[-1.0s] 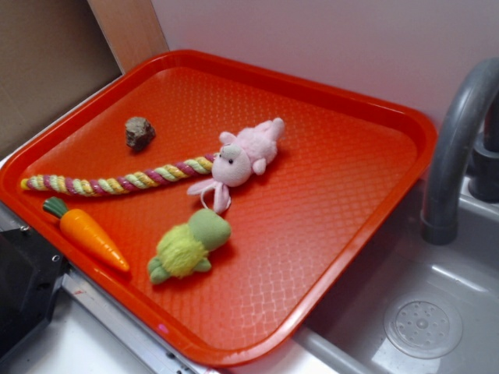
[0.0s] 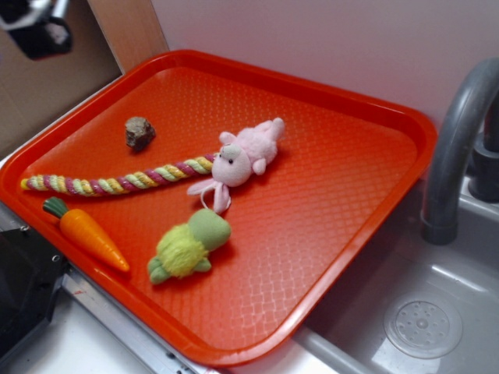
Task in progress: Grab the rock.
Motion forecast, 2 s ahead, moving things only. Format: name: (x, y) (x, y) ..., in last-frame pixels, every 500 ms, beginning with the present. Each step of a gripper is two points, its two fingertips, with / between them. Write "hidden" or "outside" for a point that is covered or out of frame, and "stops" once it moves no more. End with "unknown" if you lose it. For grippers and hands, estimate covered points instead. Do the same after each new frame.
robot's right gripper: outside/(53, 45) (68, 78)/(125, 67) (97, 96)/(152, 91) (113, 120)/(165, 118) (121, 132)/(167, 132)

